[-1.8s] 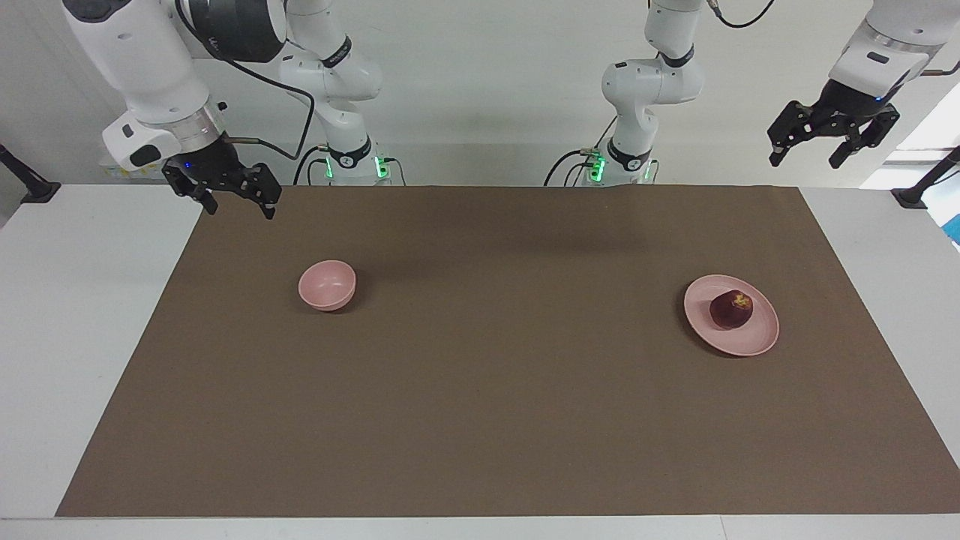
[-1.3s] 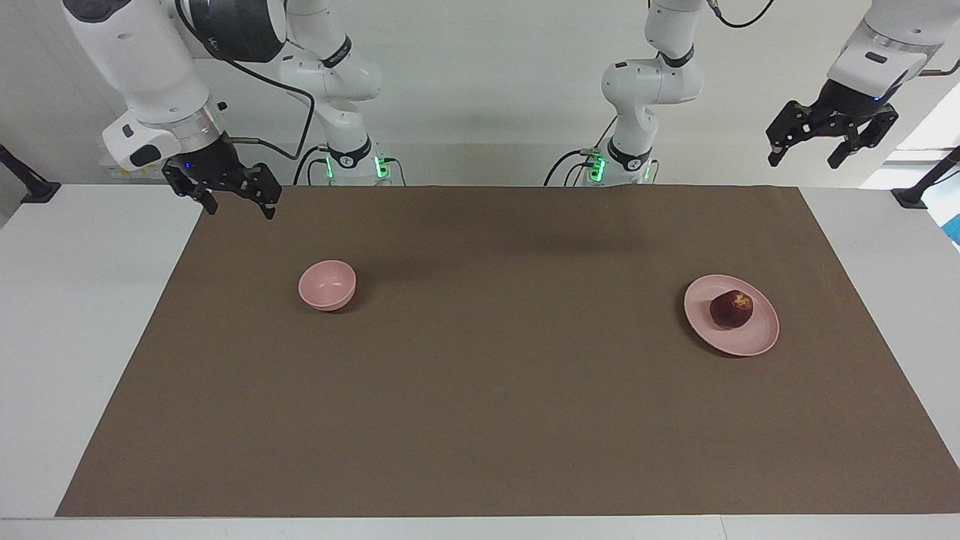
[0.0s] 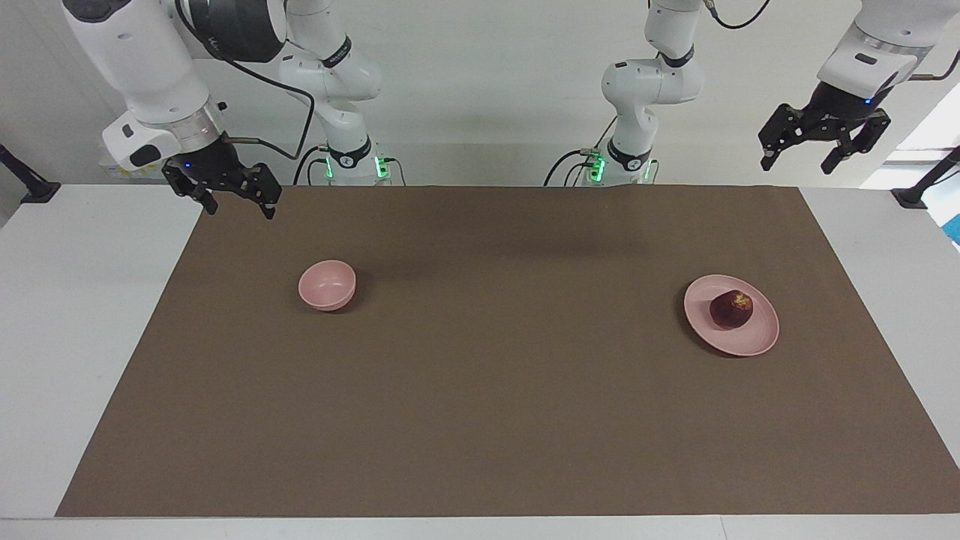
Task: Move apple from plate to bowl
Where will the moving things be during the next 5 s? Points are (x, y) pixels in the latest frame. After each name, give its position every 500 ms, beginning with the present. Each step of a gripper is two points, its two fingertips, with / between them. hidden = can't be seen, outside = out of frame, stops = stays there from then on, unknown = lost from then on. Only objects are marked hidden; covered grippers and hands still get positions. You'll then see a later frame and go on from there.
dark red apple: (730, 309) (730, 309) (730, 309) (730, 309) (730, 309) (730, 309) (723, 300) (675, 268) (587, 252) (524, 242) (508, 243)
robot's left gripper: (768, 167)/(825, 169) (765, 191)/(820, 194) (748, 254)/(797, 257) (729, 281)/(774, 284) (724, 304)/(767, 306) (726, 310)/(754, 312) (719, 306)/(747, 309) (669, 265)/(696, 272) (566, 240)/(590, 247) (518, 237)/(542, 245) (504, 233)/(528, 241)
robot's right gripper: (216, 210)/(269, 214) (216, 210)/(269, 214) (216, 210)/(269, 214) (216, 210)/(269, 214) (216, 210)/(269, 214) (216, 210)/(269, 214) (216, 210)/(269, 214) (273, 219)/(320, 221) (378, 228)/(410, 239) (445, 241)/(465, 265) (475, 237)/(492, 265)

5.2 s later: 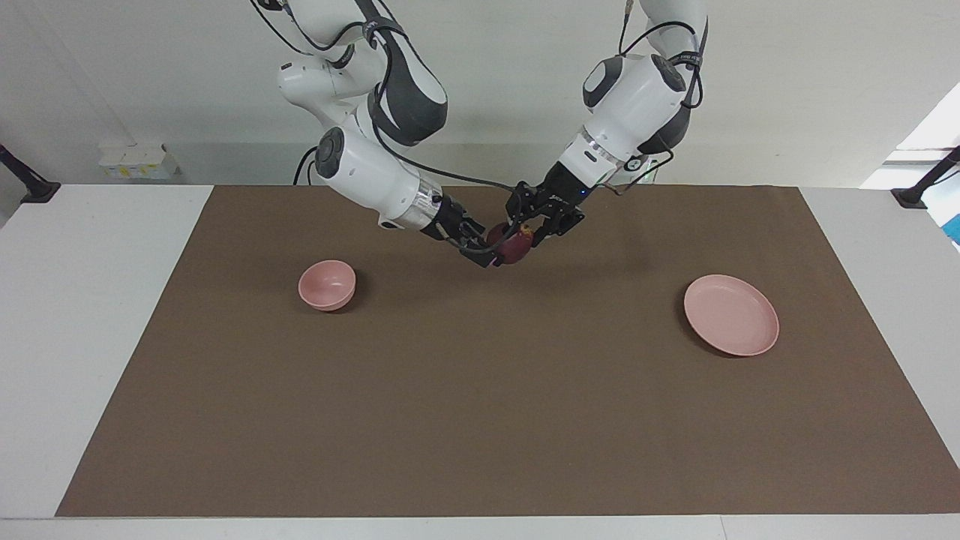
dark red apple: (509, 245) (510, 245) (511, 245) (516, 241) (487, 258) (402, 288) (346, 283) (326, 281) stops
robot's left gripper: (505, 235)/(529, 244) (506, 236)/(530, 244) (507, 237)/(531, 245) (504, 233)/(538, 244) (506, 232)/(541, 245) (534, 234)/(570, 243) (596, 250)/(637, 255) (667, 253)/(715, 258) (730, 228)/(786, 229) (772, 195)/(828, 196) (772, 192)/(829, 196)
robot's right gripper: (482, 233)/(500, 261) (487, 234)/(502, 260) (492, 238)/(502, 258) (497, 236)/(507, 255) (465, 255)/(476, 273) (378, 289)/(396, 302) (322, 285)/(344, 296) (303, 282)/(325, 292) (278, 283)/(320, 289) (240, 254)/(291, 254) (220, 191)/(275, 194)

